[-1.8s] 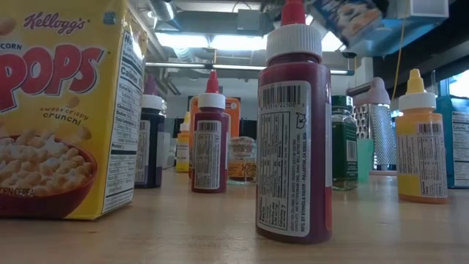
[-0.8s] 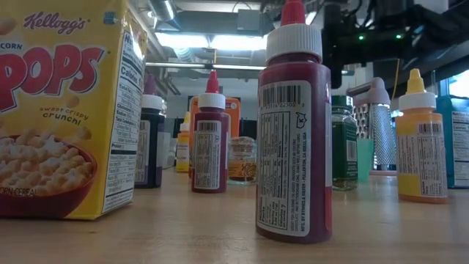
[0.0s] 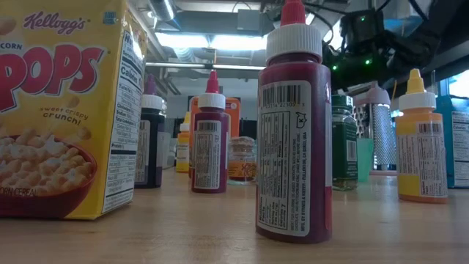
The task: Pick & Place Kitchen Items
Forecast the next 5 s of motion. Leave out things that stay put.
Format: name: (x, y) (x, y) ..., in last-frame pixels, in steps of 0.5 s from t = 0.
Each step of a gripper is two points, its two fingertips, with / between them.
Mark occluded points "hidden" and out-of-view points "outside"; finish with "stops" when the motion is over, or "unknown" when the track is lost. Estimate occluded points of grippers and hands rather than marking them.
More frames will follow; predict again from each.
left gripper: outside outside (110, 81)/(128, 81) (115, 87)/(133, 87) (115, 87)/(133, 87) (114, 85)/(132, 85) (114, 84)/(132, 84) (119, 49)/(138, 49) outside outside outside
right gripper: (280, 95)/(295, 95) (273, 113)/(287, 114) (265, 131)/(280, 132) (264, 137)/(278, 139) (262, 137)/(283, 139) (260, 132)/(289, 133) (262, 114)/(292, 116) (271, 61)/(301, 62) outside outside outside

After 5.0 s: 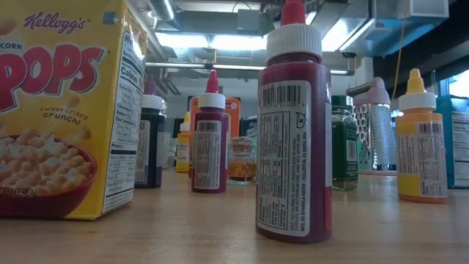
yellow squeeze bottle: (186, 145) (186, 145) (186, 145) (186, 145) (186, 145) (186, 145) (186, 145) (185, 145) (184, 133) (186, 102) (189, 80)
left gripper: outside outside outside (179, 117)/(195, 112) (182, 121)/(193, 118) (183, 131)/(191, 128) (182, 136)/(189, 133) (183, 135)/(189, 133) (184, 123)/(189, 121) (185, 92)/(190, 90) (187, 69)/(192, 68)

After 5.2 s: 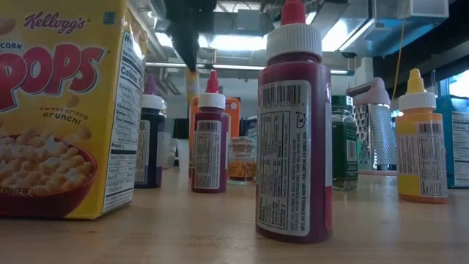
left gripper: (191, 73)/(196, 71) (202, 103)/(207, 103) (203, 125)/(208, 125) (203, 134)/(208, 134) (203, 139)/(208, 138) (203, 141)/(208, 140) (203, 142)/(209, 141) (206, 141)/(211, 140) (208, 139)/(213, 139) (208, 140)/(214, 139) (207, 144)/(212, 143)

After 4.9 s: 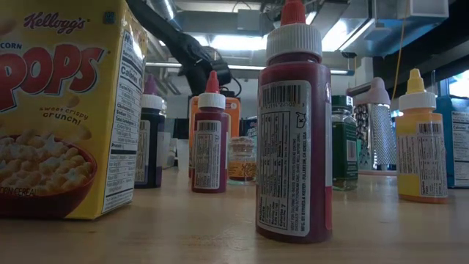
left gripper: (207, 144)/(212, 143) (206, 144)/(213, 143) (202, 144)/(218, 143) (200, 144)/(220, 143) (202, 138)/(222, 137) (198, 105)/(218, 103) (185, 38)/(202, 34) (174, 37)/(193, 31) outside outside outside
right gripper: outside outside outside outside outside outside outside outside outside (340, 21)/(347, 29) (326, 65)/(336, 78)

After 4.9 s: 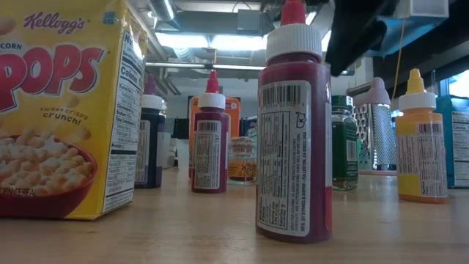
green spice jar: (341, 143) (341, 143) (341, 143) (341, 143) (341, 143) (339, 143) (335, 143) (331, 143) stops
right gripper: (326, 62)/(334, 76) (325, 75)/(344, 88) (324, 84)/(346, 99) (325, 93)/(351, 107) (327, 97)/(356, 109) (326, 100)/(356, 111) (327, 114)/(355, 125) (328, 129)/(354, 139) (329, 131)/(348, 140) stops

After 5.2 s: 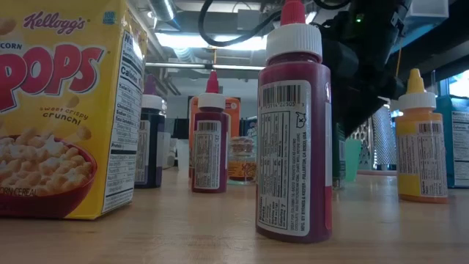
green spice jar: (328, 142) (327, 110) (324, 35) hidden hidden hidden hidden hidden hidden hidden hidden

